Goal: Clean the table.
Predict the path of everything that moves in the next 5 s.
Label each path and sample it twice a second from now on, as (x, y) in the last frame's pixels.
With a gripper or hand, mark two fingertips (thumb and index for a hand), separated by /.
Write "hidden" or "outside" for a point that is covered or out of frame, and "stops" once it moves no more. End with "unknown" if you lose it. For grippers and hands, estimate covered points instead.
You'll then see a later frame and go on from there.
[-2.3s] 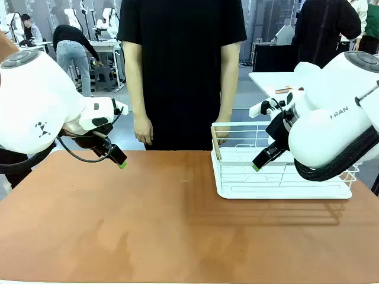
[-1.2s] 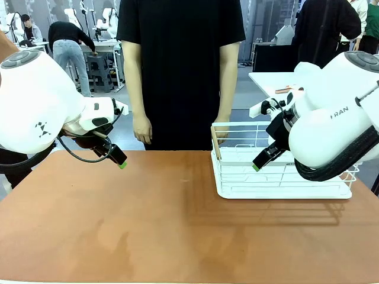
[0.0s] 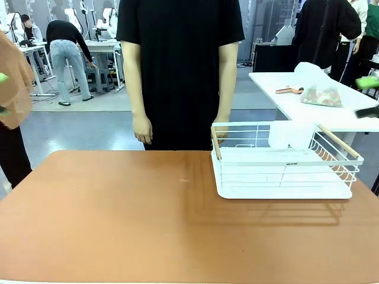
pink lint roller: (291, 90) (291, 90) (291, 90) (291, 90) (291, 90) (287, 90) (279, 90) (271, 90) (245, 95) (194, 101) (120, 108)
hand on the left: (152, 138)/(150, 144) (152, 138)/(150, 144) (152, 138)/(150, 144) (152, 141)/(150, 146) (160, 144)/(158, 149) (179, 142)/(176, 147) (197, 129)/(194, 134) (215, 116)/(211, 121) (222, 102)/(219, 109) (196, 94)/(194, 103) (120, 104)/(112, 114)
hand on the right: (214, 138)/(217, 144) (214, 138)/(216, 144) (214, 138)/(216, 144) (212, 131)/(214, 137) (210, 120)/(212, 125) (216, 108)/(218, 112) (234, 98)/(234, 103) (252, 89)/(250, 94) (245, 83)/(244, 89) (202, 86)/(203, 93) (195, 131)/(195, 138)
robot's left gripper: (2, 81)/(8, 112) outside stops
robot's right gripper: (354, 112)/(359, 83) outside stops

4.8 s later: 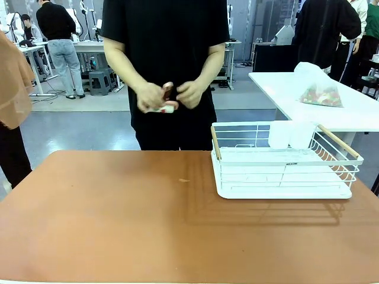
pink lint roller: (164, 101) (79, 100) (58, 94) (68, 96) (78, 100) (84, 102) (83, 100) (81, 101) (81, 103) stops
hand on the left: (165, 95)/(162, 106) (82, 95)/(73, 103) (63, 90)/(53, 96) (73, 92)/(62, 98) (82, 96)/(70, 101) (88, 97)/(75, 103) (87, 96)/(74, 102) (85, 96)/(72, 102) (85, 98)/(72, 104) stops
hand on the right: (178, 89)/(177, 98) (217, 136)/(217, 142) (236, 140)/(237, 146) (236, 140)/(238, 147) (232, 141)/(234, 147) stops
robot's left gripper: outside outside outside outside outside outside (4, 86)/outside (24, 76)/(12, 113) (52, 70)/(38, 105) (63, 75)/(51, 107) (69, 81)/(56, 112)

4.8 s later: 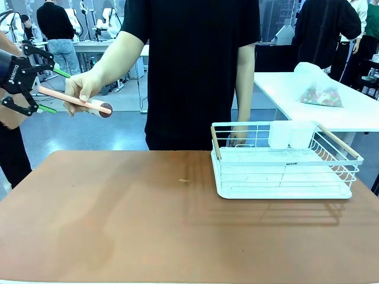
white wire dish rack: (284, 162) (284, 162) (284, 162) (284, 162) (284, 162) (284, 162) (284, 162) (284, 161) (273, 152) (228, 116) (191, 104)
hand on the left: (83, 99)/(70, 104) (83, 100)/(70, 105) (83, 102)/(70, 106) (80, 102)/(68, 103) (115, 122)/(109, 123) (164, 142)/(162, 149) (193, 145)/(190, 156) (212, 146)/(208, 163) (209, 142)/(201, 158) (176, 110)/(164, 129) (147, 95)/(140, 107)
hand on the right: (230, 140)/(232, 146) (230, 140)/(231, 146) (230, 140)/(231, 146) (229, 140)/(230, 146) (227, 141)/(229, 147) (244, 140)/(249, 147) (290, 133)/(301, 145) (317, 130)/(329, 147) (306, 129)/(318, 145) (270, 107)/(281, 120) (235, 103)/(243, 112)
robot's left gripper: (68, 79)/(55, 110) (72, 90)/(62, 111) (70, 99)/(67, 104) (71, 102)/(70, 104) (73, 101)/(70, 108) stops

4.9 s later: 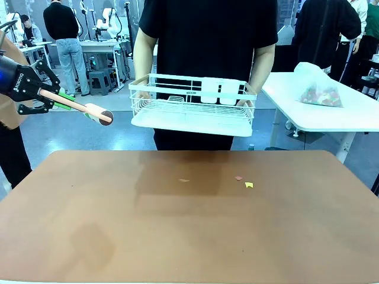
pink lint roller: (82, 109) (91, 104) (100, 99) (127, 130) (143, 154) (143, 154) (179, 166) (197, 168) (205, 169) (210, 171) (218, 170)
white wire dish rack: (193, 106) (180, 97) (168, 89) (179, 84) (195, 85) (190, 85) (183, 85) (185, 85) stops
hand on the left: (149, 96)/(141, 109) (141, 90)/(134, 101) (133, 84)/(127, 93) (147, 81)/(140, 90) (161, 81)/(154, 92) (156, 82)/(150, 92) (149, 81)/(143, 90) stops
hand on the right: (238, 104)/(246, 114) (224, 97)/(231, 108) (210, 89)/(215, 102) (217, 86)/(223, 97) (230, 86)/(236, 97) (226, 87)/(233, 97) (221, 86)/(228, 95) stops
robot's left gripper: (73, 101)/(70, 108) (73, 101)/(70, 108) (79, 86)/(75, 92) (131, 121)/(125, 124) (138, 144)/(133, 146) (138, 144)/(133, 147) (175, 156)/(170, 159) (198, 158)/(193, 160) (201, 159)/(196, 161) (204, 161)/(199, 164) (221, 162)/(216, 164)

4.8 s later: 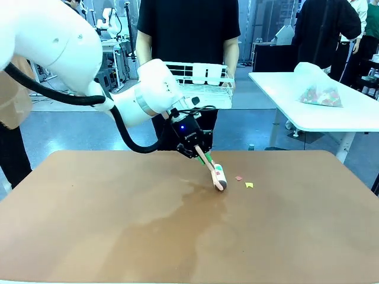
pink lint roller: (214, 170) (224, 171) (234, 171) (244, 171) (253, 171) (242, 162) (144, 124) (49, 126) (49, 133) stops
white wire dish rack: (187, 85) (187, 85) (187, 85) (186, 85) (186, 85) (186, 85) (186, 86) (188, 87) (188, 90) (186, 104) (185, 128)
red paper scrap: (239, 178) (245, 177) (252, 176) (259, 175) (265, 174) (271, 173) hidden hidden hidden hidden hidden
hand on the left: (152, 81)/(146, 91) (151, 81)/(146, 91) (151, 81)/(146, 91) (151, 81)/(146, 91) (151, 81)/(146, 91) (151, 81)/(145, 91) (151, 82)/(145, 92) (154, 82)/(146, 93) (154, 86)/(147, 97) (148, 97)/(142, 108) (139, 113)/(133, 123)
hand on the right: (223, 85)/(230, 95) (223, 85)/(230, 95) (223, 85)/(230, 96) (223, 86)/(230, 96) (223, 86)/(230, 96) (223, 86)/(230, 96) (223, 86)/(230, 97) (225, 87)/(232, 97) (228, 90)/(234, 100) (232, 101)/(236, 112) (238, 118)/(244, 132)
robot's left gripper: (210, 162)/(205, 164) (242, 164)/(237, 166) (259, 165)/(254, 167) (259, 165)/(254, 167) (259, 165)/(254, 167) (241, 151)/(235, 152) (136, 107)/(130, 106) (40, 114)/(32, 114) (44, 119)/(36, 119) stops

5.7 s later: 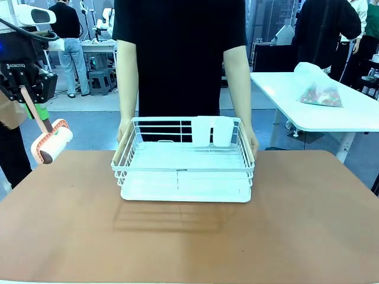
pink lint roller: (49, 133) (49, 133) (49, 133) (54, 133) (67, 133) (80, 133) (81, 151) (81, 162) (80, 170) (79, 172) (79, 173)
red paper scrap: hidden hidden hidden hidden hidden (83, 140) (83, 159) (83, 169) (83, 176) stops
yellow paper scrap: hidden hidden hidden hidden hidden (87, 148) (88, 165) (88, 175) (87, 182) stops
hand on the left: (127, 135)/(120, 145) (132, 142)/(127, 148) (150, 141)/(147, 148) (154, 141)/(151, 148) (143, 139)/(139, 146) (131, 137)/(127, 143) (148, 136)/(146, 141) (152, 136)/(149, 141) (157, 135)/(154, 141) stops
hand on the right: (246, 143)/(254, 159) (246, 144)/(251, 152) (236, 135)/(241, 142) (230, 136)/(233, 142) (215, 134)/(217, 141) (200, 133)/(202, 139) (211, 133)/(213, 139) (216, 133)/(219, 139) stops
robot's left gripper: (44, 119)/(36, 118) (44, 119)/(36, 118) (44, 119)/(36, 118) (45, 118)/(37, 118) (71, 119)/(63, 122) (76, 120)/(73, 125) (78, 140)/(76, 145) (77, 154)/(74, 159) (78, 157)/(74, 166) (78, 152)/(72, 164) (70, 140)/(59, 161)

